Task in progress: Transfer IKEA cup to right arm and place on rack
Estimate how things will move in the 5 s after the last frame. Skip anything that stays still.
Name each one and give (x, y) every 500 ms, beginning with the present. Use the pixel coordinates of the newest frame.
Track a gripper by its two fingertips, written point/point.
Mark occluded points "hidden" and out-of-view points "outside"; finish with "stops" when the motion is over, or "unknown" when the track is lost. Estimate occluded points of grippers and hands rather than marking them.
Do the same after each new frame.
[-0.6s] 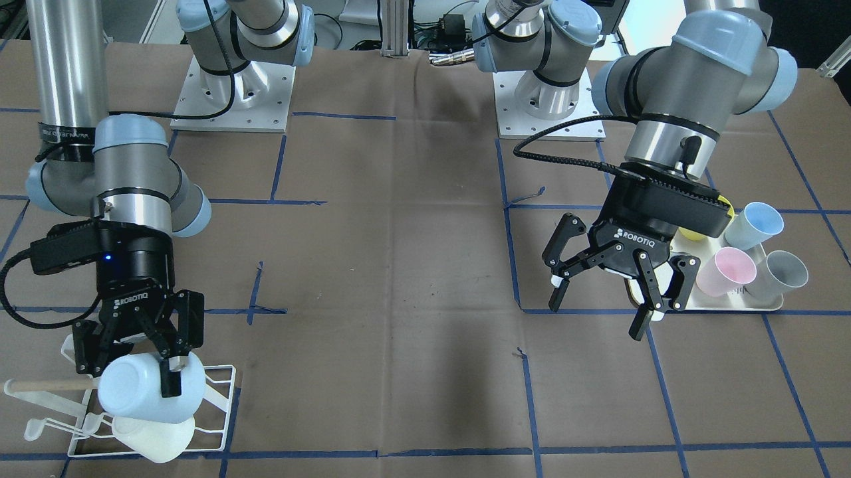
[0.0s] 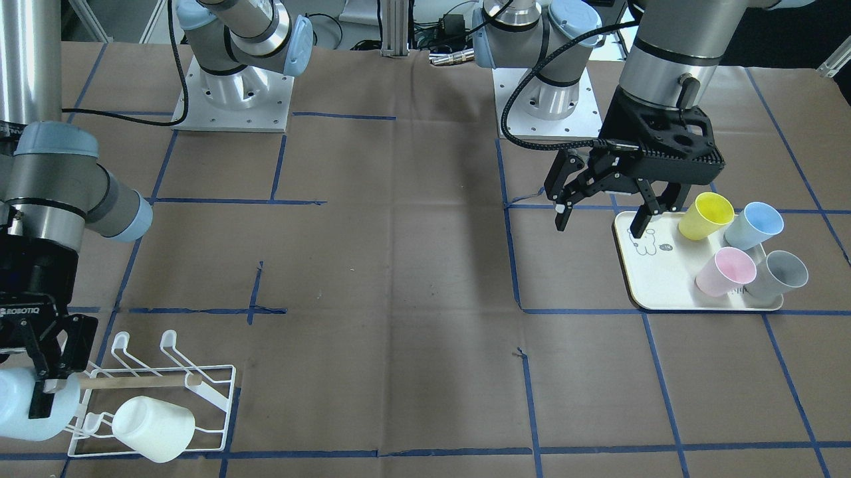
pale blue cup: (27, 404) (16, 417) (6, 430) (22, 438) (48, 443) (55, 438) stops
robot's left gripper: (630, 240)/(561, 233) (624, 191)/(559, 189) (615, 198)/(552, 196) (620, 196)/(557, 194) (616, 191)/(552, 189) (609, 191)/(544, 187) (613, 191)/(548, 187) (615, 191)/(550, 188) (617, 191)/(552, 188) (626, 192)/(562, 190) (626, 190)/(563, 190)
robot's right gripper: (40, 418)/outside outside outside (12, 447)/outside (29, 445)/outside (34, 439)/outside (7, 432)/outside outside (13, 376)/outside (38, 341)/outside (64, 304)/outside

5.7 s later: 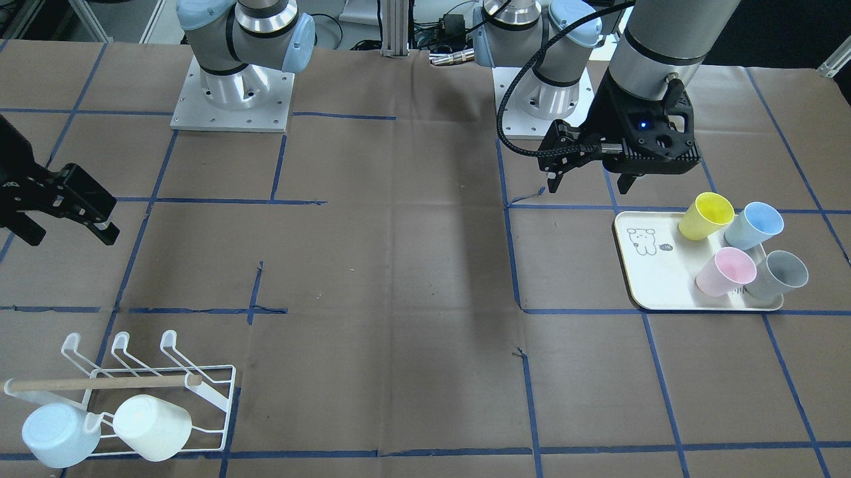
robot's right gripper: (114, 241)/(45, 241) (163, 196)/(94, 191) (204, 169)/(137, 164) (226, 160)/(159, 157) (245, 154)/(177, 154) (264, 148)/(198, 148) (269, 141)/(206, 140) (268, 143)/(204, 142) (264, 143)/(200, 142) (256, 141)/(191, 139) (257, 141)/(191, 139)

